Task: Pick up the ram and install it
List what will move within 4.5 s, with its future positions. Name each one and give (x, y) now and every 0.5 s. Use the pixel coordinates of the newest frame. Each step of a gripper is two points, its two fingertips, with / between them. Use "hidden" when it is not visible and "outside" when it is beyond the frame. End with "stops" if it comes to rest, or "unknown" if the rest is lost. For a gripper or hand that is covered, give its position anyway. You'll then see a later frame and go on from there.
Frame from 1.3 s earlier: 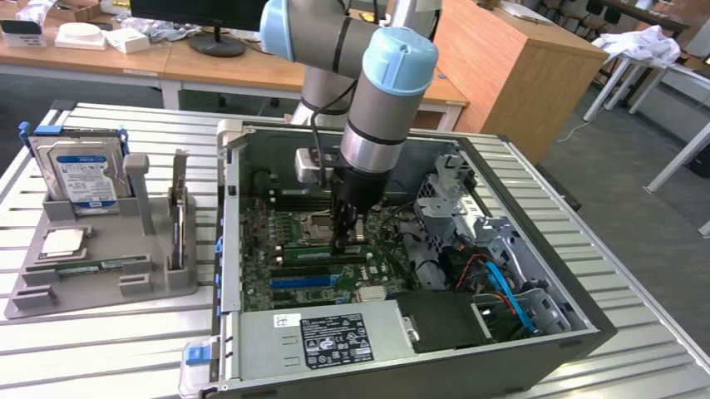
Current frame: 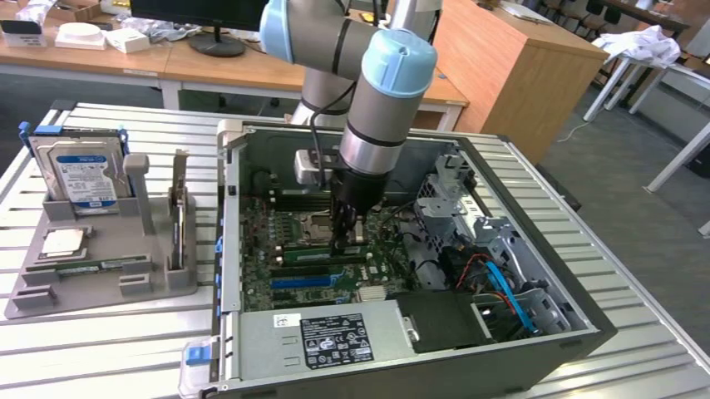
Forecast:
gripper: (335, 252)/(335, 254) (335, 253)/(335, 254) (334, 253)/(335, 254) (334, 253)/(335, 254) (334, 251)/(335, 256) (334, 249)/(336, 254) (335, 246)/(336, 250) (339, 247)/(339, 247) (351, 246)/(351, 246) (363, 246)/(363, 246)

